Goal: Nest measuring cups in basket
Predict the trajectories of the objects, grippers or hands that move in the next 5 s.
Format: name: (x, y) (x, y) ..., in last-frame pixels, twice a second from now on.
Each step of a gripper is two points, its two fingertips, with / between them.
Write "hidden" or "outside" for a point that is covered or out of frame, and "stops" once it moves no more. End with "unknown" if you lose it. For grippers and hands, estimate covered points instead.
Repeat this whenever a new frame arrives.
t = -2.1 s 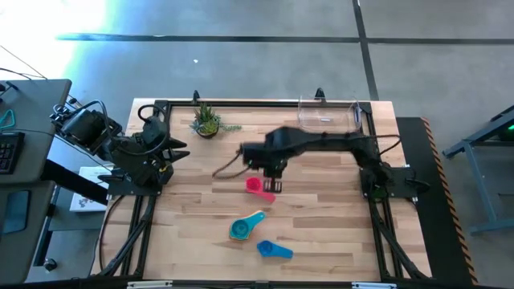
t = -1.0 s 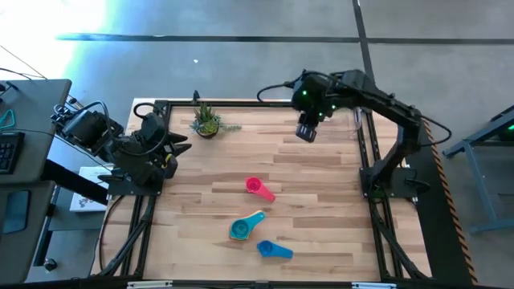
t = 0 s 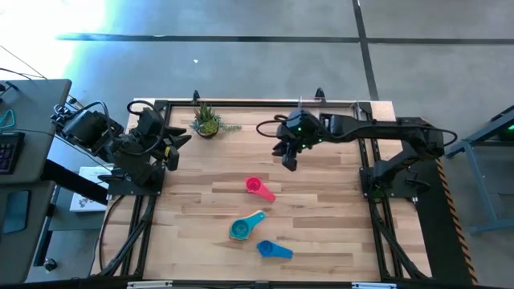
pink measuring cup: (259, 188) (259, 188) (259, 188) (259, 188) (261, 189) (265, 190) (251, 189) (245, 196) (242, 217) (242, 222) (243, 224)
robot's right gripper: (272, 154)/(273, 150) (260, 163)/(261, 158) (258, 177)/(259, 172) (256, 182)/(257, 177) (256, 183)/(257, 179) (258, 183)/(258, 183) (242, 181)/(242, 181) (235, 188)/(235, 188) (230, 209)/(230, 209) (231, 217)/(231, 217) (231, 226)/(231, 226)

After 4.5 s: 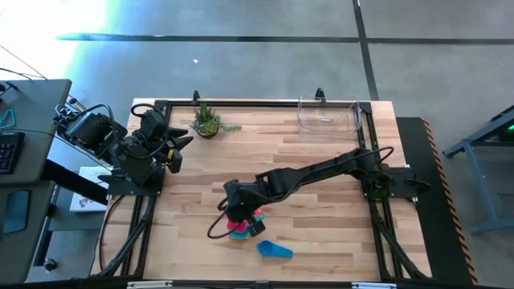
robot's left gripper: (189, 132)/(193, 138) (189, 132)/(193, 138) (189, 133)/(193, 139) (189, 133)/(192, 139) (189, 137)/(193, 142) (189, 137)/(192, 143) (189, 136)/(192, 142) (189, 139)/(192, 145) (196, 149)/(200, 155) (225, 177)/(228, 184) (263, 211)/(264, 219)
robot's right gripper: (231, 217)/(231, 217) (231, 226)/(231, 226) (234, 226)/(234, 225) (235, 228)/(234, 226) (238, 222)/(236, 218) (267, 235)/(265, 231) (263, 228)/(262, 224) (267, 223)/(266, 219) (273, 195)/(273, 190) (287, 161)/(288, 157) (296, 153)/(297, 149)

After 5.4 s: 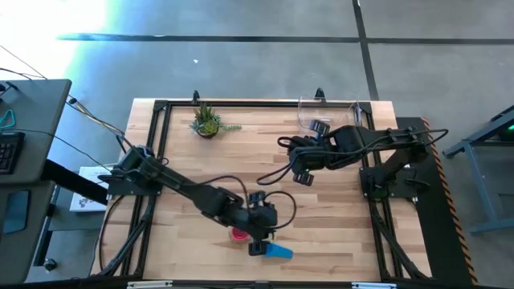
blue measuring cup: (273, 250) (273, 250) (273, 250) (273, 250) (273, 250) (273, 250) (273, 250) (273, 250) (274, 249) (279, 249) (275, 235)
robot's left gripper: (275, 223)/(275, 230) (274, 232)/(273, 238) (273, 237)/(273, 243) (272, 239)/(271, 245) (271, 240)/(270, 247) (271, 239)/(270, 245) (269, 239)/(268, 245) (268, 241)/(268, 244) (268, 242)/(268, 242) (270, 243)/(270, 243) (265, 234)/(265, 234)
robot's right gripper: (297, 152)/(298, 148) (299, 142)/(301, 138) (299, 140)/(301, 136) (299, 140)/(301, 135) (299, 140)/(301, 136) (299, 140)/(301, 136) (298, 142)/(300, 138) (298, 142)/(300, 138) (298, 142)/(300, 138) (301, 140)/(303, 136) (313, 130)/(315, 126)

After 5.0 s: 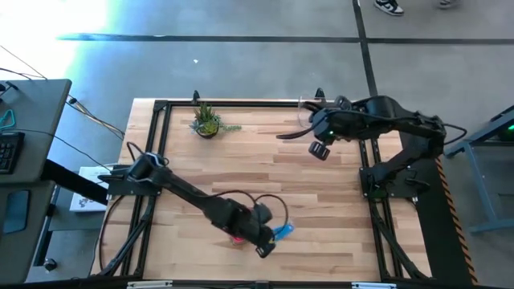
blue measuring cup: (275, 235) (255, 226) (246, 224) (244, 225) (244, 227) (244, 228) (244, 229) (245, 232) stops
robot's left gripper: (265, 234)/(265, 234) (246, 229)/(246, 230) (234, 227)/(234, 227) (232, 230)/(232, 230) (236, 231)/(236, 231) (235, 231)/(237, 232) (231, 234)/(237, 235) (237, 236)/(243, 238) (236, 236)/(244, 239) (235, 239)/(243, 243) (250, 235)/(258, 240)

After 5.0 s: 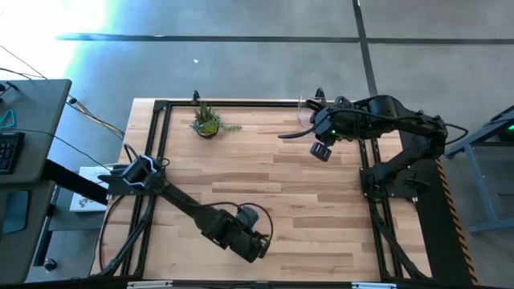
robot's left gripper: (250, 235)/(258, 240) (247, 216)/(253, 223) (214, 180)/(221, 188) (200, 160)/(205, 169) (187, 139)/(192, 147) (181, 131)/(185, 140) (177, 128)/(182, 137) stops
robot's right gripper: (313, 131)/(315, 127) (313, 135)/(315, 131) (309, 151)/(311, 148) (284, 180)/(286, 177) (263, 200)/(265, 197) (247, 208)/(248, 206) (241, 199)/(242, 196) (253, 218)/(255, 214) (258, 221)/(260, 217) (258, 223)/(259, 219) (254, 222)/(255, 218)

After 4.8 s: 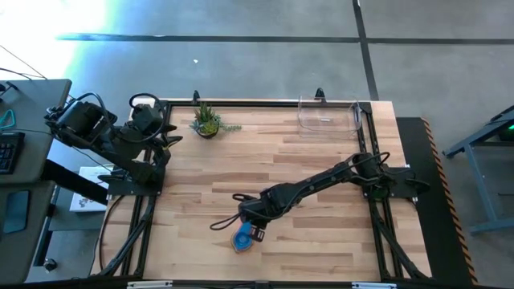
pink measuring cup: (243, 234) (243, 234) (243, 234) (243, 234) (243, 234) (243, 234) (243, 234) (246, 235) (250, 236) (255, 239) (258, 242)
blue measuring cup: (244, 234) (244, 234) (244, 234) (244, 234) (244, 234) (244, 234) (244, 234) (247, 234) (251, 235) (256, 239) (259, 241)
teal measuring cup: (243, 235) (243, 235) (243, 235) (243, 235) (243, 235) (243, 235) (243, 235) (246, 236) (250, 236) (255, 240) (258, 242)
orange measuring cup: (243, 236) (243, 236) (243, 236) (243, 236) (243, 236) (243, 236) (243, 236) (246, 237) (250, 237) (255, 241) (258, 243)
robot's right gripper: (255, 222)/(256, 219) (257, 221)/(258, 217) (239, 221)/(240, 217) (207, 237)/(207, 233) (191, 208)/(191, 203) (198, 225)/(199, 221) (216, 233)/(217, 229) (226, 233)/(228, 230) (235, 231)/(237, 228) (246, 231)/(248, 227) (246, 233)/(248, 230)

